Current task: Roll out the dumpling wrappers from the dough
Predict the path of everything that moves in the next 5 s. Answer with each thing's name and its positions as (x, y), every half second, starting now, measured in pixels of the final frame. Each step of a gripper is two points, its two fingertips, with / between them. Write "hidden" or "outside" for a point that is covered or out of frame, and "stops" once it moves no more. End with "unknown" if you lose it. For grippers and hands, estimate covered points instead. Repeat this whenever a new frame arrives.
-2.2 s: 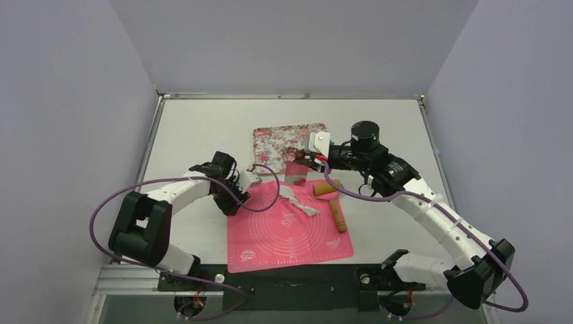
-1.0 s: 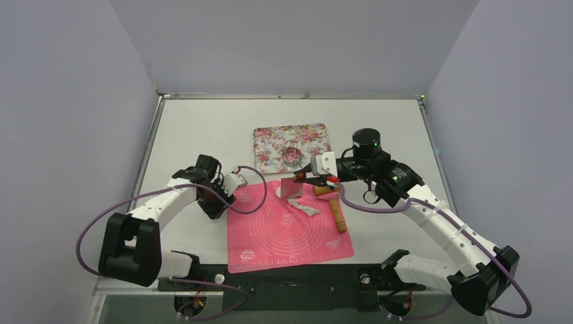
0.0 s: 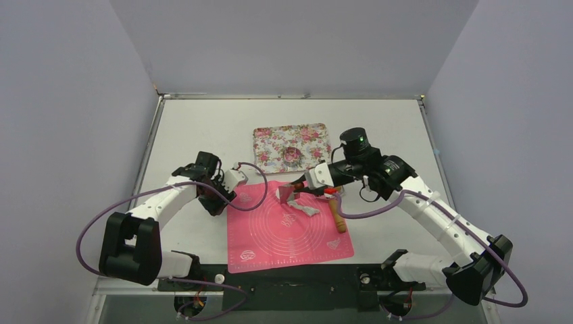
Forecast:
metal spatula with wooden handle: (295, 190) (292, 192) (288, 193) (287, 193) (296, 185) (304, 180) (306, 177) (305, 178) (298, 186) (294, 192) (293, 195)
round white dough wrapper: (282, 192) (282, 192) (283, 191) (283, 190) (286, 189) (293, 187) (296, 186) (294, 186) (290, 187) stops
left gripper: (213, 215)/(221, 211) (217, 212)/(225, 209) (223, 208)/(231, 205) (226, 204)/(235, 201) (221, 200)/(230, 196) (225, 192)/(237, 188) (226, 195)/(238, 192) (226, 209)/(237, 207) (224, 213)/(233, 212) stops
right gripper: (295, 191)/(293, 183) (289, 194)/(288, 187) (282, 197)/(282, 189) (279, 196)/(279, 188) (292, 184)/(294, 176) (301, 174)/(305, 166) (304, 171)/(307, 163) (303, 174)/(306, 166) (294, 189)/(295, 181) (290, 197)/(289, 189) (290, 202)/(289, 194)

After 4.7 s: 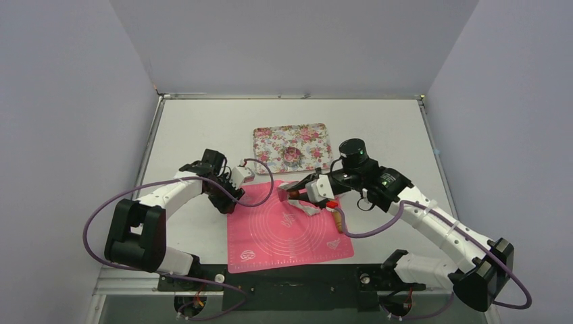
metal spatula with wooden handle: (293, 194) (293, 196) (292, 195) (292, 194) (294, 189) (296, 177) (297, 158) (281, 161) (281, 165) stops
left gripper: (223, 213)/(232, 212) (223, 213)/(232, 212) (224, 213)/(233, 212) (228, 213)/(237, 212) (229, 201)/(241, 197) (231, 181)/(247, 174) (247, 163)/(262, 153) (264, 158)/(265, 138) (262, 177)/(282, 168) (270, 184)/(292, 172) (273, 182)/(297, 169)
right gripper: (289, 200)/(287, 192) (291, 205)/(290, 197) (287, 204)/(286, 196) (286, 200)/(286, 191) (291, 190)/(292, 181) (297, 171)/(300, 164) (303, 145)/(308, 138) (304, 140)/(309, 132) (309, 145)/(314, 137) (311, 144)/(315, 137) (312, 148)/(317, 141)

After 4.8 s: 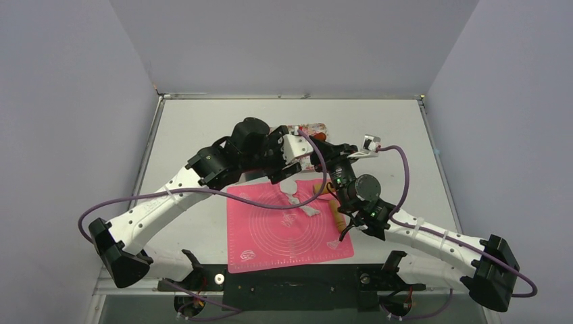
metal spatula with wooden handle: (279, 161) (273, 173) (280, 191) (287, 210) (289, 216) stops
left gripper: (275, 183)/(299, 169) (268, 182)/(292, 170) (252, 185)/(273, 172) (236, 188)/(254, 175) (231, 188)/(249, 175) (220, 189)/(235, 175) (209, 185)/(226, 180) (198, 181)/(220, 187) (212, 185)/(233, 188) (219, 192)/(238, 193) (232, 192)/(237, 194)
right gripper: (312, 145)/(318, 138) (310, 154)/(315, 148) (314, 177)/(316, 169) (319, 201)/(317, 190) (315, 218)/(310, 202) (312, 233)/(306, 207) (320, 216)/(310, 190) (330, 174)/(318, 152) (335, 161)/(334, 145) (326, 175)/(326, 161) (333, 179)/(334, 175)

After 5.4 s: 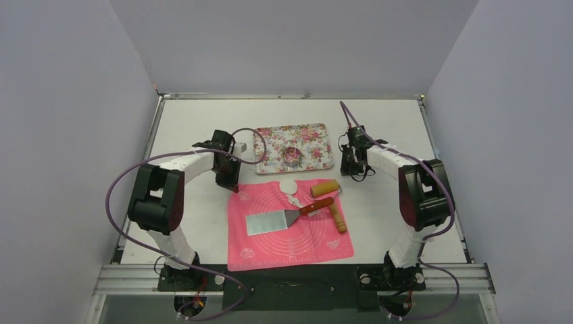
metal spatula with wooden handle: (289, 217) (277, 209) stops
pink silicone mat: (288, 225) (275, 217) stops
metal ring cutter: (292, 156) (292, 156) (292, 156) (292, 156) (292, 156) (292, 156) (292, 156) (301, 145) (359, 174) stops
left gripper: (232, 190)/(237, 192) (224, 178)/(228, 180) (213, 174)/(221, 176) (206, 172)/(219, 175) (200, 172)/(219, 175) stops
right gripper: (344, 175)/(346, 170) (340, 173)/(346, 167) (324, 197)/(313, 182) (310, 177)/(306, 165) (296, 145)/(307, 139) (294, 149)/(305, 147) (297, 156)/(302, 155) (308, 144)/(313, 143) (364, 173)/(369, 172) (336, 175)/(337, 169) (303, 199)/(288, 184)

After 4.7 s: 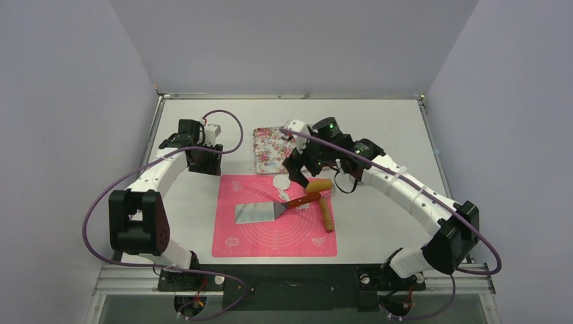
metal spatula with wooden handle: (277, 209) (277, 209) (277, 209) (276, 194) (309, 177) (322, 176) (321, 180) (318, 182) stops
left gripper: (199, 172)/(219, 175) (199, 174)/(219, 176) (200, 175)/(220, 178) (203, 185)/(223, 188) (209, 188)/(229, 192) stops
right gripper: (304, 185)/(288, 166) (303, 211)/(288, 200) (299, 206)/(295, 200) (298, 195)/(296, 188) (327, 183)/(327, 175) (339, 183)/(340, 175) (338, 186)/(339, 178) (335, 189)/(337, 181) (331, 192)/(333, 184) stops

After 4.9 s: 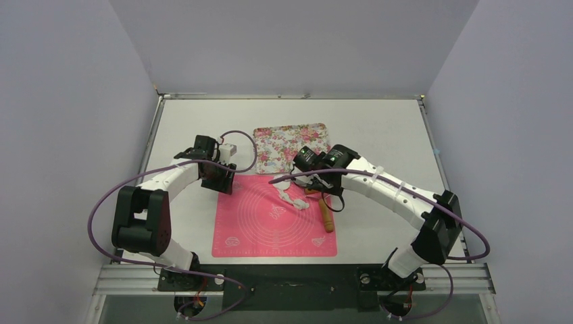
metal spatula with wooden handle: (315, 183) (313, 189) (313, 187) (312, 190) (313, 195) (315, 197) (314, 197) (313, 197) (314, 196) (306, 203) (301, 197)
round white dough wrapper: (281, 182) (281, 182) (281, 182) (281, 182) (281, 182) (281, 182) (280, 181) (279, 180) (278, 180) (272, 179) (266, 173)
right gripper: (333, 192)/(336, 184) (331, 199)/(335, 191) (331, 197)/(335, 190) (329, 201)/(333, 193) (329, 207)/(333, 200) (334, 210)/(339, 202) (332, 210)/(337, 203) (331, 210)/(335, 203) (332, 206)/(337, 199) (328, 217)/(332, 210) (322, 208)/(326, 201)

